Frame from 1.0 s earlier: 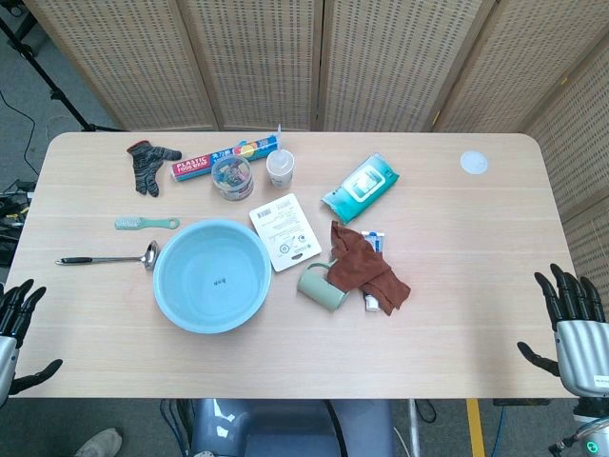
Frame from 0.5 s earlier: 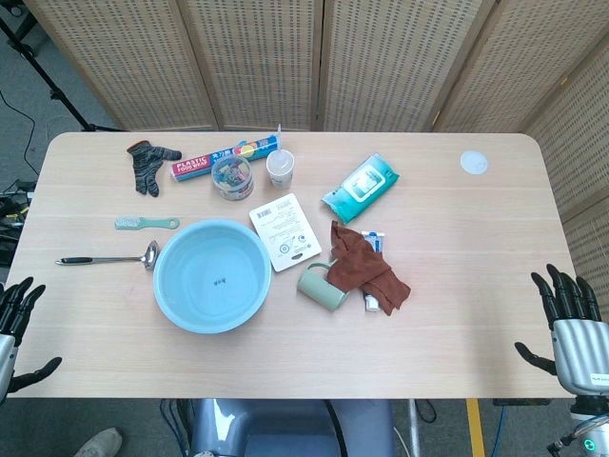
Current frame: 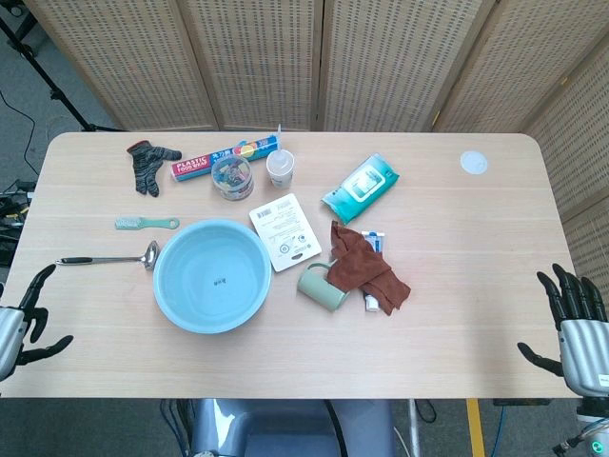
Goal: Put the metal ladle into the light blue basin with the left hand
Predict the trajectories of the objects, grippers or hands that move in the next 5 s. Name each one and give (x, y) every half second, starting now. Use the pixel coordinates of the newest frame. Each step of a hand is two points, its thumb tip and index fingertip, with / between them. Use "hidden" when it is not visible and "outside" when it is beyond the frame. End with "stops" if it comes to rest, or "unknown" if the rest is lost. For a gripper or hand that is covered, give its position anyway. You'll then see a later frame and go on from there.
metal ladle with black handle: (111, 258) (111, 258) (111, 258) (111, 258) (111, 258) (112, 259) (115, 263) (101, 254) (63, 260) (96, 260) (158, 257)
left robot hand: (72, 338)/(54, 266) (76, 294)/(77, 245) (61, 276)/(62, 246) (69, 270)/(70, 248) (85, 267)/(87, 248) (89, 269)/(91, 252) (93, 267)/(94, 258) (70, 254)/(71, 247) (25, 258)/(27, 251) (61, 251)/(64, 242) (124, 240)/(128, 232)
right robot hand: (519, 344)/(539, 273) (513, 346)/(529, 276) (514, 344)/(528, 275) (512, 345)/(525, 276) (514, 343)/(526, 275) (514, 342)/(527, 275) (515, 341)/(529, 274) (515, 341)/(530, 273) (515, 342)/(531, 272) (521, 339)/(541, 269) (525, 337)/(550, 267)

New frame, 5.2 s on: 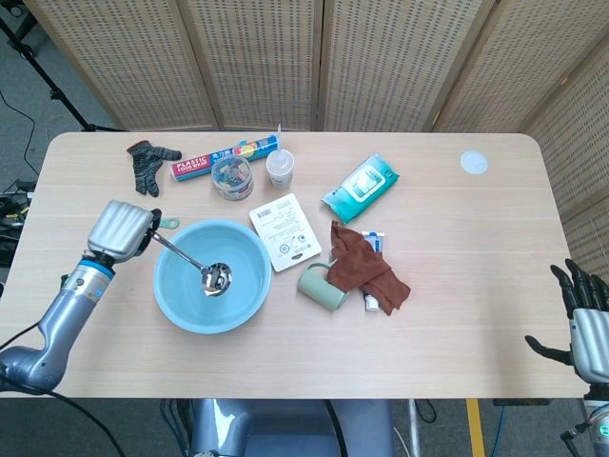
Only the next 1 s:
metal ladle with black handle: (185, 256) (211, 265) (216, 268)
left robot hand: (152, 234)/(156, 228) (185, 248)/(189, 241) (195, 254)/(199, 247)

